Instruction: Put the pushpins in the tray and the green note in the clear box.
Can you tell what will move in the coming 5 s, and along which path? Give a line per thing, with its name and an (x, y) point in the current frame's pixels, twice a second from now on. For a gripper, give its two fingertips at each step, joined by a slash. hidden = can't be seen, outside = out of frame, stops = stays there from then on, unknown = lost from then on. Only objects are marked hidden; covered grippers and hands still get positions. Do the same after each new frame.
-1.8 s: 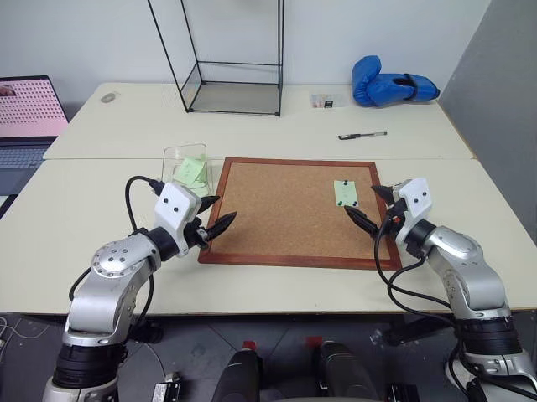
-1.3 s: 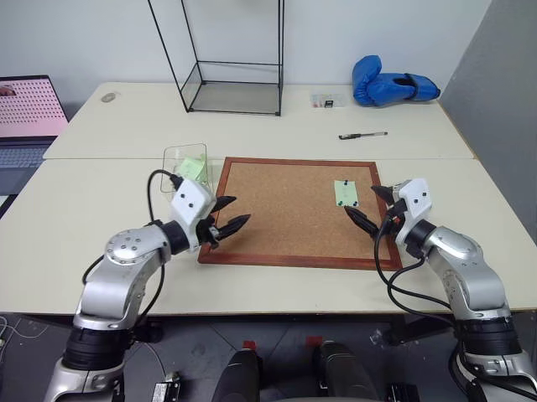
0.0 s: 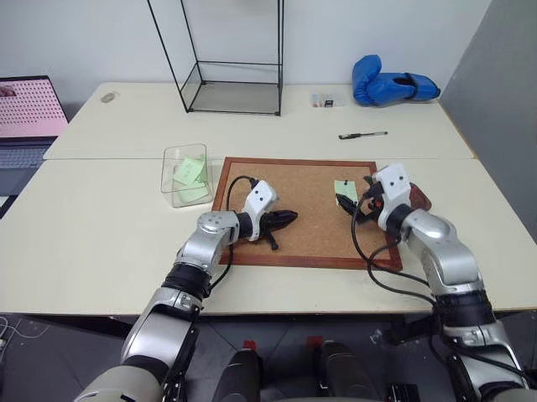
right gripper: (336, 193)/(363, 177) (339, 183)/(359, 175) (342, 182)/(352, 178) (344, 183)/(348, 180) (345, 176)/(349, 174) (371, 173)/(374, 171) (403, 192)/(406, 190) (399, 198)/(411, 191) (369, 201)/(390, 189) (351, 202)/(368, 193) (350, 197)/(359, 192)

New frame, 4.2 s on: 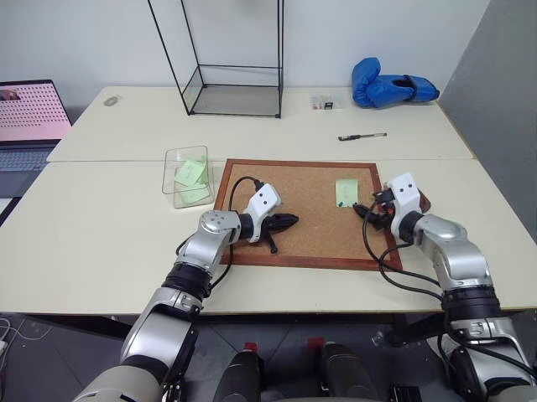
green paper note: (346, 193) (345, 192) (344, 191) (344, 192) (345, 193) (345, 193) (345, 193) (343, 193) (343, 193) (342, 174) (336, 172)
dark blue pushpin: (355, 203) (353, 200) (351, 196) (373, 188) hidden hidden hidden hidden hidden hidden hidden
green pushpin: (340, 203) (340, 203) (340, 203) (340, 203) (340, 203) (340, 203) (340, 203) (340, 203) (340, 203) (338, 185) (331, 185)
left gripper: (299, 217)/(299, 219) (298, 217)/(298, 219) (298, 217)/(298, 219) (298, 217)/(298, 219) (298, 217)/(298, 219) (298, 217)/(298, 219) (298, 217)/(298, 219) (296, 217)/(297, 220) (296, 217)/(296, 220) (295, 216)/(296, 220) (302, 202)/(303, 205)
right gripper: (352, 205)/(373, 193) (351, 200)/(364, 192) (349, 195)/(355, 191) (370, 188)/(373, 185) (395, 197)/(398, 195) (398, 208)/(410, 198) (365, 196)/(387, 178) (335, 204)/(353, 192) (334, 205)/(340, 200) (334, 187)/(337, 184) (328, 186)/(331, 183)

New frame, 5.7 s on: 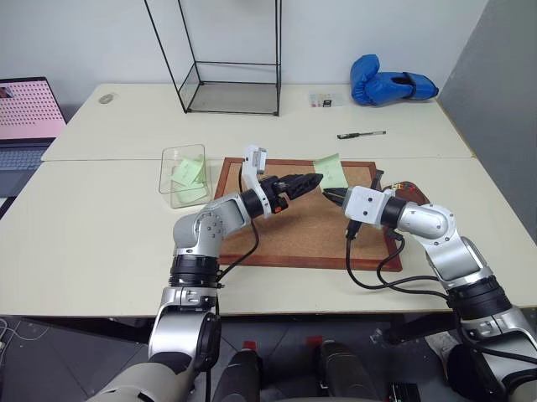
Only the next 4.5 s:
green paper note: (331, 173) (322, 174) (318, 173) (315, 175) (310, 176) (304, 179) (303, 182) (279, 177) (221, 163) (171, 155)
green pushpin: (325, 191) (317, 193) (312, 192) (312, 187) (330, 175) (374, 177) hidden hidden hidden hidden
left gripper: (321, 174)/(323, 177) (330, 169)/(331, 171) (326, 167)/(327, 169) (320, 168)/(322, 171) (310, 167)/(311, 169) (303, 169)/(305, 171) (304, 171)/(305, 173) (279, 166)/(281, 168) (219, 152)/(222, 153) (168, 143)/(171, 144)
right gripper: (322, 193)/(324, 189) (315, 196)/(316, 192) (310, 194)/(311, 191) (310, 189)/(312, 185) (327, 177)/(330, 173) (374, 180)/(378, 177) (388, 195)/(393, 189) (372, 199)/(387, 184) (330, 198)/(344, 170) (294, 198)/(310, 160)

